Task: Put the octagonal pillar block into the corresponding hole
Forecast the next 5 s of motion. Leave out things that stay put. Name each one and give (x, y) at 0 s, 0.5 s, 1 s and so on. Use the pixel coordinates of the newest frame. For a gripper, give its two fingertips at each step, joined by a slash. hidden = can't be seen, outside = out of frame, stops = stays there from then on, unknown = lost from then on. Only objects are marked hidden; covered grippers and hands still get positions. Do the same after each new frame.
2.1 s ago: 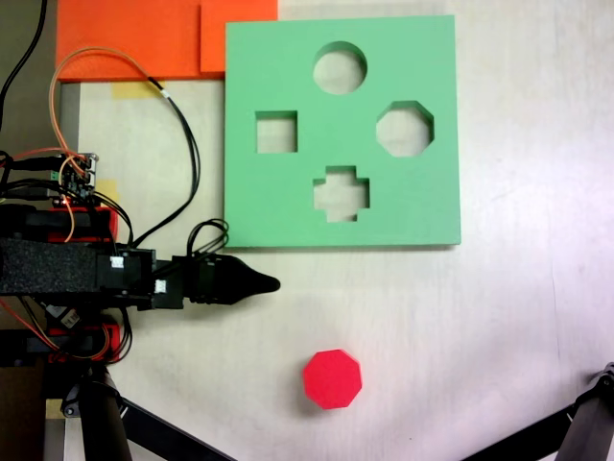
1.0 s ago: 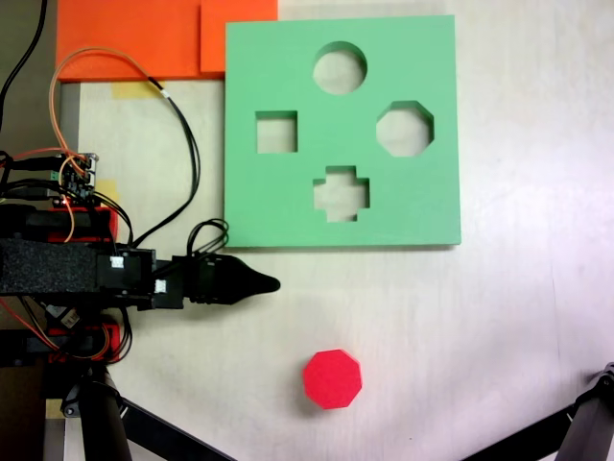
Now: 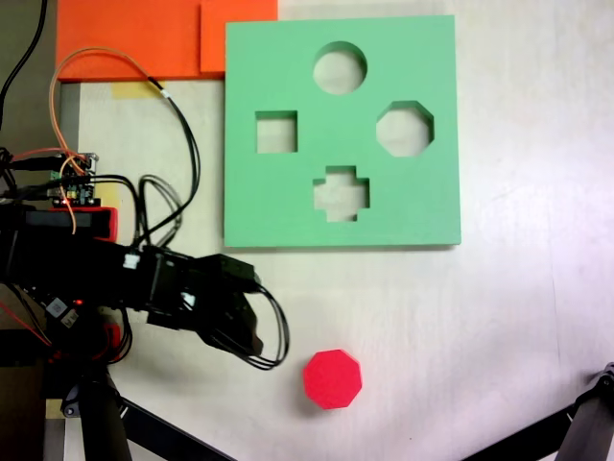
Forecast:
red octagonal pillar block: (332, 378) (332, 378) (332, 378) (332, 378) (339, 379) (344, 362) (361, 288) (380, 188) (382, 152) (389, 130) (373, 123)
black robot gripper: (256, 341)/(259, 350) (303, 333)/(299, 409) (326, 340)/(323, 438) (332, 346)/(329, 445) (339, 351)/(337, 414) (338, 333)/(333, 390) (350, 258)/(341, 314) (368, 156)/(355, 214) (372, 121)/(355, 177) (377, 103)/(360, 158) (363, 96)/(344, 151)

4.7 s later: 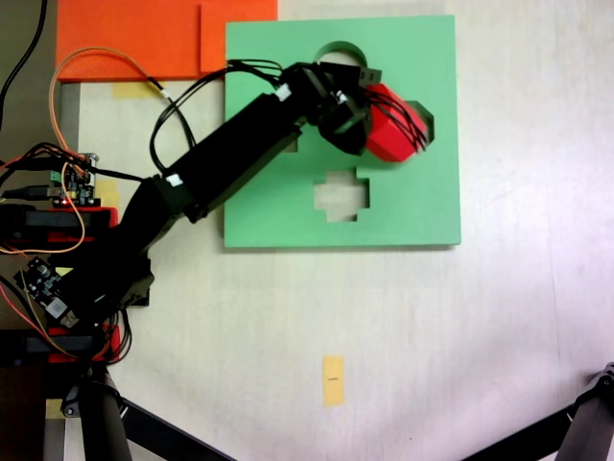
red octagonal pillar block: (392, 124) (361, 123) (364, 135) (385, 130) (405, 124) stops
black robot gripper: (379, 97)/(362, 153) (352, 96)/(333, 150) (366, 108)/(348, 165) (389, 102)/(380, 163) (403, 95)/(401, 157) (399, 93)/(403, 155) (399, 95)/(400, 177) (366, 139)/(377, 216) (336, 226)/(356, 284) (327, 290)/(342, 329) (296, 288)/(303, 303)

